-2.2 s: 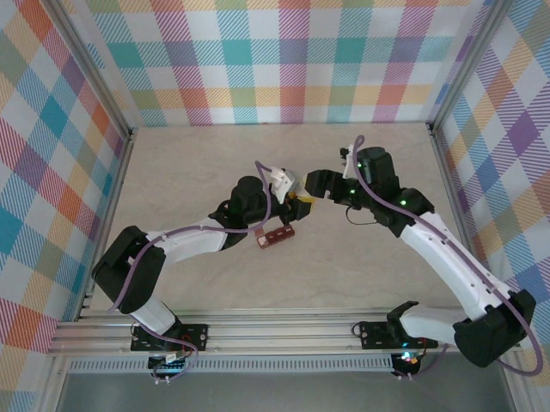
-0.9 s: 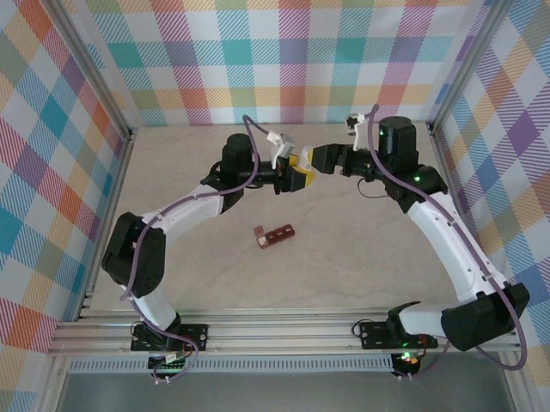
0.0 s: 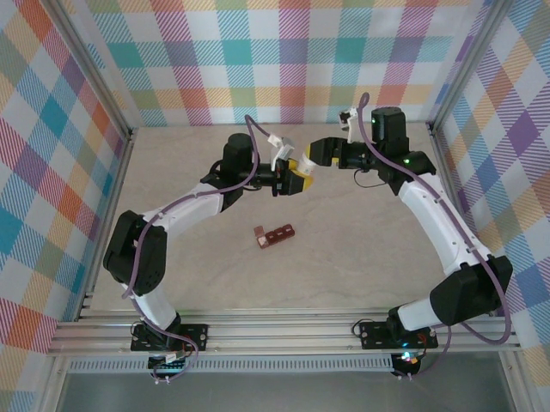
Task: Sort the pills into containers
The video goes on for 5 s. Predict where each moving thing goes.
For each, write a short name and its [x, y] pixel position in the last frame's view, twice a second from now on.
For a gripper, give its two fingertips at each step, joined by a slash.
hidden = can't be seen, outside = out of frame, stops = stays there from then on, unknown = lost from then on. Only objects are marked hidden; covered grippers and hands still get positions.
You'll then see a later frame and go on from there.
robot's right gripper: [306, 151]/[321, 152] [305, 152]/[317, 153] [305, 154]/[315, 155] [306, 154]/[314, 155] [306, 156]/[318, 159] [303, 161]/[322, 166] [320, 143]/[341, 148] [310, 150]/[324, 153] [308, 149]/[319, 151] [310, 150]/[316, 152] [307, 152]/[316, 155]

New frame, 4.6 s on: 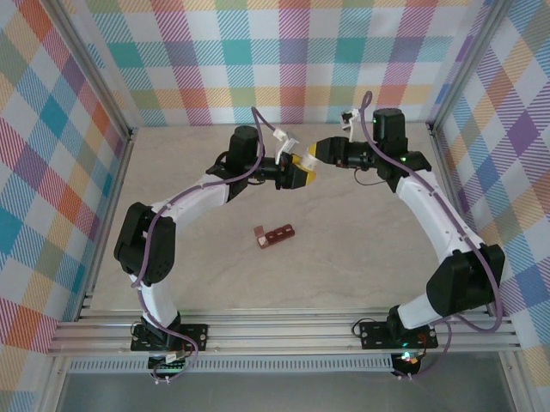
white pill bottle: [308, 161] [305, 166] [307, 162] [308, 159] [308, 159] [308, 159] [305, 162] [305, 162] [310, 152] [311, 145] [311, 142]
robot's left gripper: [311, 168]/[314, 175] [310, 171]/[313, 177] [311, 166]/[314, 173] [311, 166]/[314, 173] [311, 166]/[314, 173] [311, 166]/[314, 173] [310, 167]/[313, 174] [311, 168]/[314, 174] [314, 160]/[316, 167] [317, 152]/[319, 160] [318, 145]/[321, 154]
robot's right gripper: [310, 151]/[316, 153] [307, 152]/[317, 155] [306, 155]/[326, 162] [320, 146]/[337, 151] [310, 147]/[324, 153] [309, 149]/[317, 152] [307, 150]/[315, 153] [303, 152]/[320, 159] [327, 139]/[345, 143] [323, 132]/[341, 136] [321, 129]/[339, 131]

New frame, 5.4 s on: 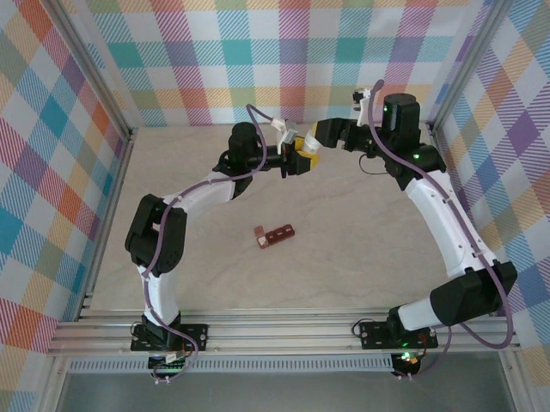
robot's left gripper: [317, 149]/[319, 158] [317, 151]/[319, 160] [317, 151]/[319, 160] [316, 151]/[319, 160] [315, 153]/[318, 162] [315, 160]/[317, 168] [315, 156]/[317, 166] [315, 156]/[317, 165] [315, 156]/[317, 165] [315, 156]/[317, 165] [313, 161]/[316, 169]
robot's right gripper: [315, 127]/[334, 127] [310, 128]/[328, 129] [309, 133]/[324, 133] [306, 134]/[319, 134] [304, 137]/[313, 137] [305, 142]/[316, 145] [300, 141]/[324, 145] [307, 137]/[327, 134] [302, 142]/[316, 139] [306, 140]/[315, 140] [306, 143]/[317, 145]

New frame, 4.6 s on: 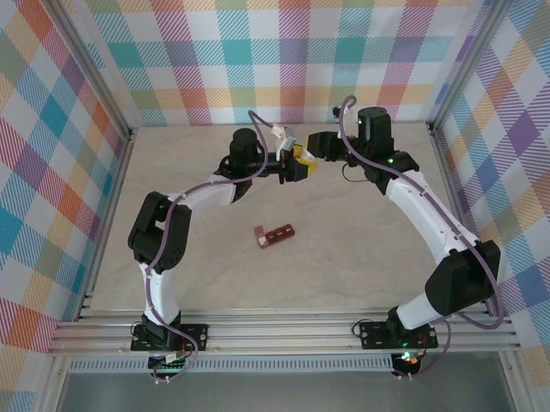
robot's right gripper: [306, 141]/[315, 141] [306, 143]/[317, 146] [297, 141]/[319, 144] [311, 137]/[329, 136] [305, 143]/[319, 141] [306, 143]/[315, 143] [304, 147]/[314, 149] [295, 147]/[317, 149] [314, 138]/[330, 136] [304, 143]/[316, 142] [306, 144]/[313, 143]

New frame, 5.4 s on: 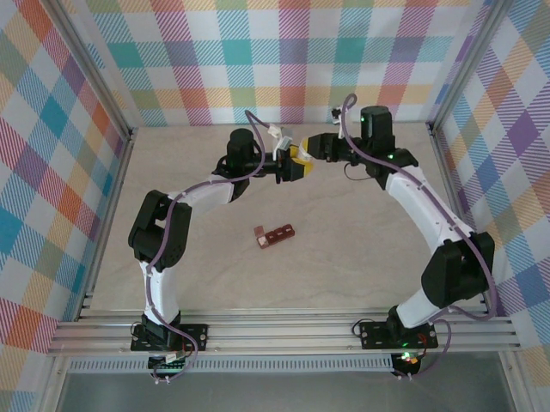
white pill bottle: [305, 153] [303, 156] [305, 156] [306, 154] [306, 154] [306, 156] [307, 157] [316, 172] [328, 194] [330, 211] hidden
robot's left gripper: [311, 158]/[314, 166] [310, 163]/[313, 170] [313, 161]/[315, 169] [313, 161]/[315, 169] [313, 160]/[315, 168] [313, 161]/[315, 169] [315, 164]/[316, 172] [316, 163]/[319, 183] [305, 166]/[311, 188] [286, 163]/[303, 178] [265, 157]/[288, 167]
robot's right gripper: [304, 145]/[311, 145] [300, 147]/[309, 149] [305, 149]/[322, 150] [302, 141]/[318, 137] [301, 147]/[313, 144] [302, 148]/[310, 147] [303, 149]/[312, 148] [312, 156]/[322, 156] [331, 179]/[341, 180] [330, 195]/[340, 196] [325, 203]/[338, 203]

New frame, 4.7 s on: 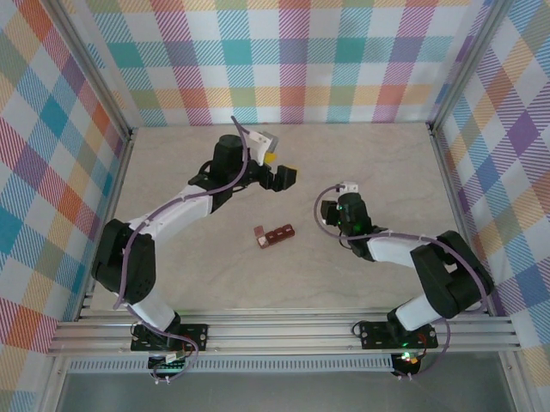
robot's left gripper: [276, 157]/[296, 170] [261, 159]/[285, 168] [246, 153]/[271, 158] [222, 163]/[248, 162] [221, 178]/[246, 175] [239, 187]/[239, 187] [243, 199]/[243, 199] [250, 210]/[251, 210] [255, 223]/[255, 223] [258, 229]/[258, 229] [260, 236]/[260, 236]
robot's right gripper: [327, 201]/[338, 201] [323, 205]/[341, 205] [314, 184]/[337, 183] [280, 198]/[298, 194] [270, 217]/[288, 212] [275, 228]/[293, 221] [277, 231]/[293, 225] stops

